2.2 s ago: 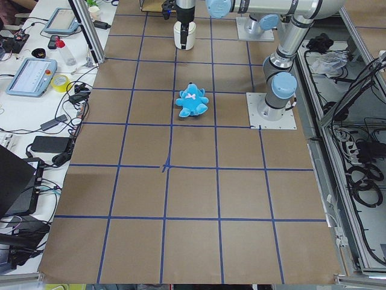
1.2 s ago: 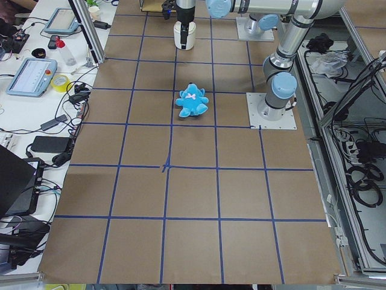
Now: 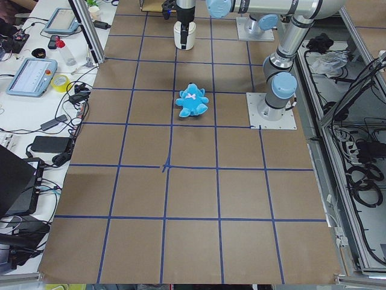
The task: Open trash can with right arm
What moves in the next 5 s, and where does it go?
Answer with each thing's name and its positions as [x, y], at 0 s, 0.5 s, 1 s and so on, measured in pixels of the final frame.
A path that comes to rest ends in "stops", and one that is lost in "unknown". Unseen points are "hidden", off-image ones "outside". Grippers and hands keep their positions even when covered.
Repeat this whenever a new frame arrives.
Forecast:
white trash can lid: [185, 27] [184, 26] [184, 25] [183, 24] [180, 22] [178, 21] stops

